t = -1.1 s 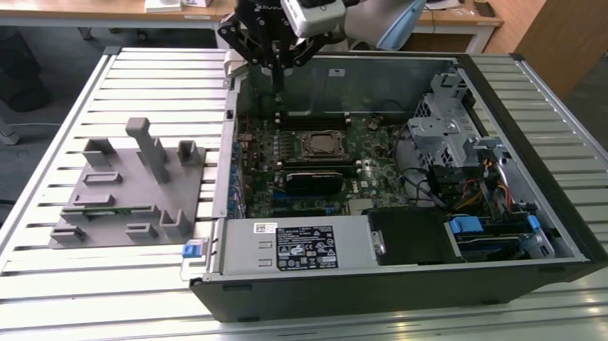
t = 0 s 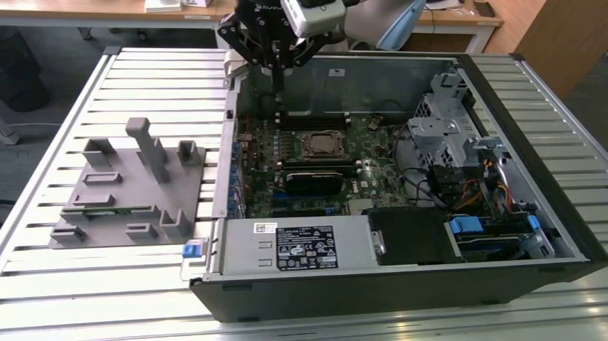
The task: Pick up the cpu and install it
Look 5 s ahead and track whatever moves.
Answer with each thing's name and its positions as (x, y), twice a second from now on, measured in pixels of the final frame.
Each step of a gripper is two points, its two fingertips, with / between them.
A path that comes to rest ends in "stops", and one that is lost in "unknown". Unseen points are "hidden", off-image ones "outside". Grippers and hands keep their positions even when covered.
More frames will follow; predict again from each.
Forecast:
gripper: (279, 93)/(279, 93) (283, 94)/(282, 94) (289, 98)/(289, 98) (291, 101)/(290, 101) (296, 101)/(296, 101) (301, 106)/(300, 106) (304, 107)/(304, 107) (310, 110)/(309, 110) (310, 114)/(310, 114) (311, 117)/(310, 117) (313, 119)/(312, 119)

